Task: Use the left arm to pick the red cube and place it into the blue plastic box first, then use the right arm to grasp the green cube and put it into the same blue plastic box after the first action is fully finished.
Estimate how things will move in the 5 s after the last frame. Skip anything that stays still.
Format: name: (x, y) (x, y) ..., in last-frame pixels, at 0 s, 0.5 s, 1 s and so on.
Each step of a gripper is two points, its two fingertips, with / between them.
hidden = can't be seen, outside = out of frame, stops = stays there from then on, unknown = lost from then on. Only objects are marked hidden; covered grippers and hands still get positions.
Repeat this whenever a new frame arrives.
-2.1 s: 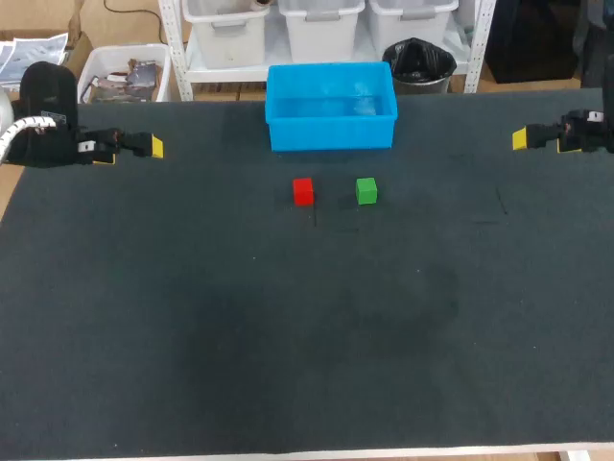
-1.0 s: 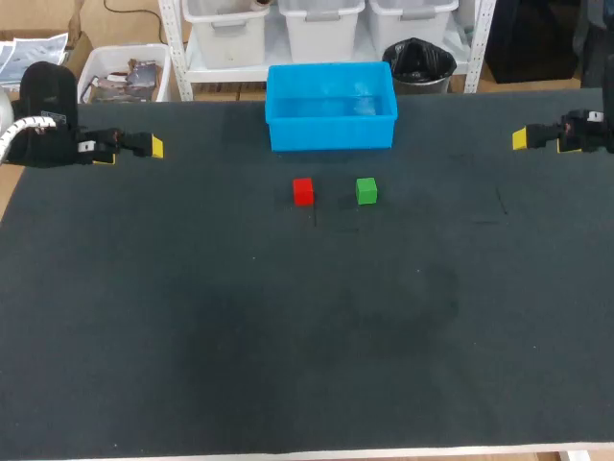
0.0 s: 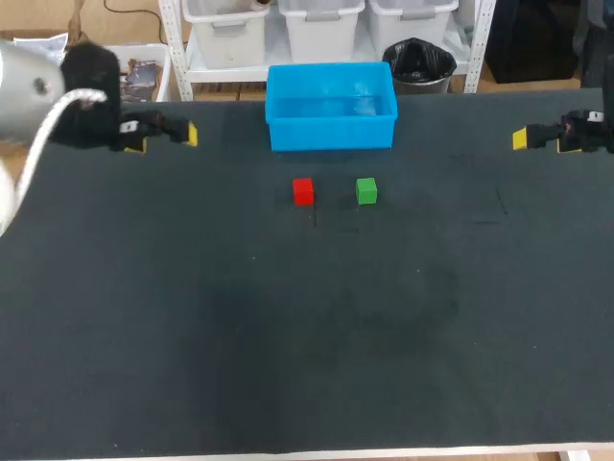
robot's left gripper: (142, 147)/(191, 141) (174, 117)/(228, 112) (193, 117)/(251, 110) (226, 118)/(285, 114) (247, 119)/(306, 117) (262, 121)/(320, 119) (260, 119)/(319, 118) (261, 120)/(319, 118) (274, 133)/(331, 133) (273, 150)/(328, 147) (268, 168)/(322, 166)

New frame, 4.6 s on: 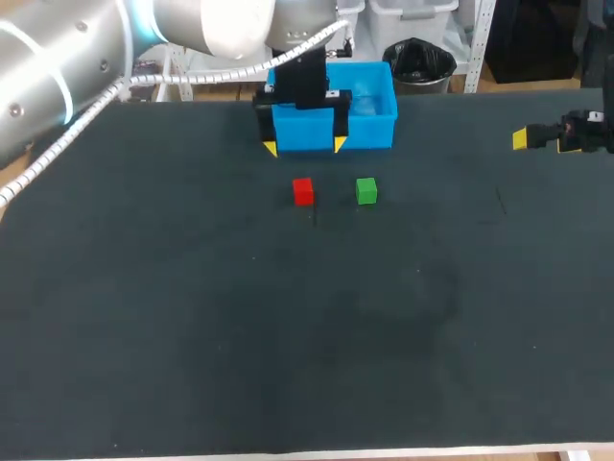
red cube: (303, 191) (303, 191) (303, 191) (304, 189) (304, 187) (305, 174) (306, 114) (306, 63) (297, 49) (300, 56) (301, 60)
robot's left gripper: (275, 153)/(330, 150) (266, 176)/(319, 173) (268, 197)/(319, 193) (272, 204)/(323, 200) (282, 202)/(315, 200) (294, 184)/(312, 184) (285, 121)/(305, 122) (295, 71)/(314, 67) (290, 61)/(307, 53) (298, 71)/(314, 62) (296, 73)/(311, 65)

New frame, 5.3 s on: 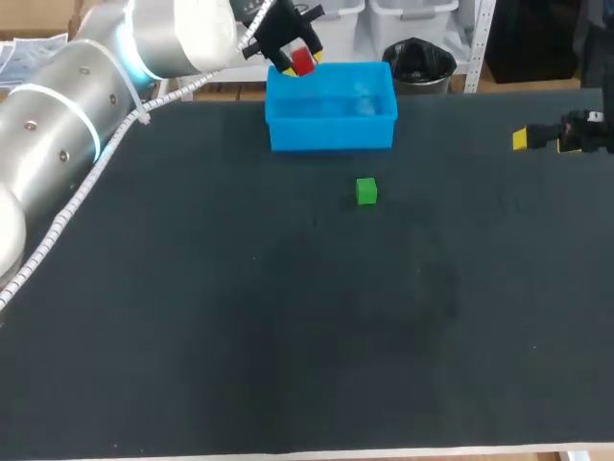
red cube: (302, 61) (306, 121) stops
robot's left gripper: (294, 74)/(314, 63) (281, 76)/(326, 54) (282, 73)/(332, 59) (265, 70)/(316, 65) (248, 90)/(298, 94) (245, 94)/(296, 98) (260, 99)/(311, 103) (275, 103)/(321, 111) (254, 110)/(293, 124) (230, 115)/(257, 135) (213, 127)/(235, 148)

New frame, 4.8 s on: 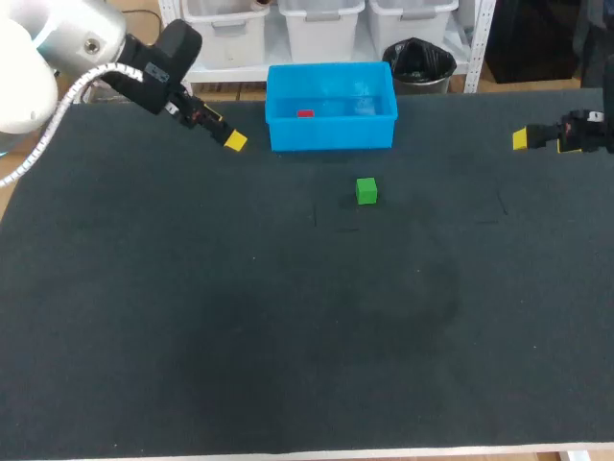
robot's right gripper: (519, 145)/(562, 147) (519, 145)/(562, 147) (519, 145)/(562, 147) (514, 147)/(557, 147) (481, 138)/(523, 135) (434, 134)/(480, 132) (399, 133)/(451, 133) (371, 134)/(427, 130) (359, 141)/(415, 138) (359, 165)/(413, 161) (348, 178)/(401, 171)

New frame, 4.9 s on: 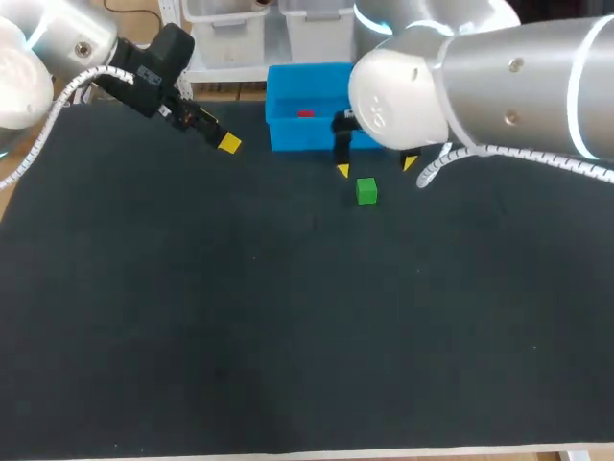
green cube: (366, 191) (366, 191) (366, 191) (366, 191) (366, 191) (366, 191) (366, 191) (366, 191) (366, 191) (366, 191) (368, 179)
robot's right gripper: (351, 175)/(404, 168) (346, 189)/(397, 182) (350, 196)/(401, 189) (353, 199)/(404, 196) (353, 197)/(404, 194) (353, 195)/(404, 192) (354, 194)/(405, 189) (343, 190)/(394, 187) (339, 195)/(389, 194) (343, 199)/(386, 197) (361, 194)/(379, 193)

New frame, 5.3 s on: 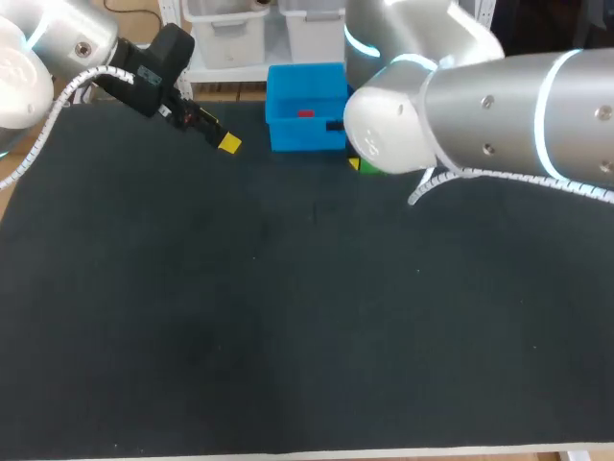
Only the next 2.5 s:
green cube: (370, 160) (378, 120) (383, 85) (373, 72) (369, 71) (363, 100)
robot's right gripper: (361, 166)/(379, 165) (361, 126)/(378, 125) (371, 89)/(386, 87) (360, 74)/(374, 72) (355, 78)/(368, 75) (351, 82)/(366, 79)

